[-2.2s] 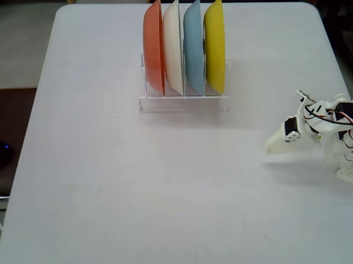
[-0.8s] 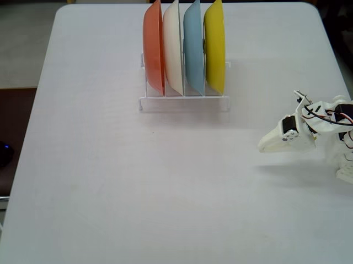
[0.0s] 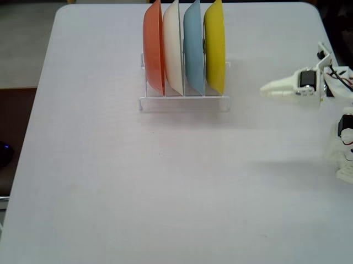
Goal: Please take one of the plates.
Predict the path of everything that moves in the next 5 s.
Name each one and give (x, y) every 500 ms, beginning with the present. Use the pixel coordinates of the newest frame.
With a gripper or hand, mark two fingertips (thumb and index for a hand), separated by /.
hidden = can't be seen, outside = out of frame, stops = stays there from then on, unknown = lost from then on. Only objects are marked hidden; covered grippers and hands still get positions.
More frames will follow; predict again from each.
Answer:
yellow plate: (215, 47) (215, 47) (215, 47) (215, 47) (215, 47) (215, 47) (215, 47) (216, 40) (218, 31) (223, 22) (227, 17)
gripper: (259, 93)/(259, 93) (250, 61)/(247, 57) (245, 57)/(236, 53) (236, 40)/(226, 38) (232, 33)/(220, 31) (222, 30)/(212, 29) (217, 36)/(208, 34) (216, 36)/(216, 36) (220, 10)/(220, 10) outside outside

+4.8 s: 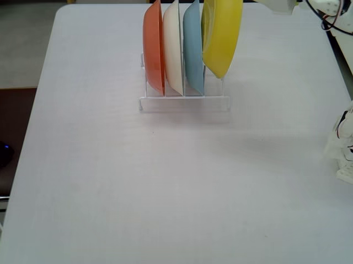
yellow plate: (222, 23) (233, 8) (235, 29) (236, 51) (203, 73) (180, 51) (162, 59) (151, 66) (144, 70) (137, 75) (136, 76)
gripper: outside outside outside outside (235, 15)/(235, 15) outside (211, 5)/(212, 4) (197, 14)/(197, 14) (191, 18)/(192, 17) (188, 21)/(189, 21) (188, 21)/(189, 21)

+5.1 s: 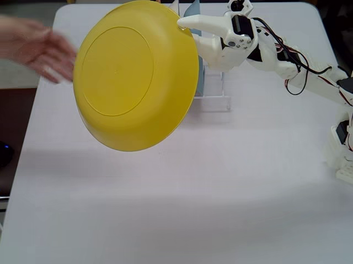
yellow plate: (136, 76) (137, 77) (134, 76) (125, 78) (84, 96) (80, 99) (84, 97) hidden hidden hidden hidden
human hand: (50, 31)/(78, 55) (88, 36)/(99, 35) (87, 30)/(97, 34) (80, 30)/(90, 34) (47, 40)/(56, 47) (43, 44)/(51, 51) (45, 43)/(54, 50) outside outside outside outside
gripper: (188, 21)/(189, 21) (189, 22)/(189, 22) (188, 23)/(191, 19) (190, 21)/outside (185, 44)/(205, 12) (238, 58)/(256, 29) (248, 80)/(257, 52) (256, 98)/(262, 72) (255, 113)/(258, 89) (248, 135)/(245, 118) (249, 144)/(245, 134)

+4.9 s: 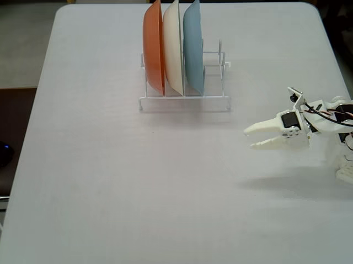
gripper: (249, 143)/(245, 132) (251, 147)/(248, 143) (256, 152)/(256, 151) (259, 154)/(259, 153) stops

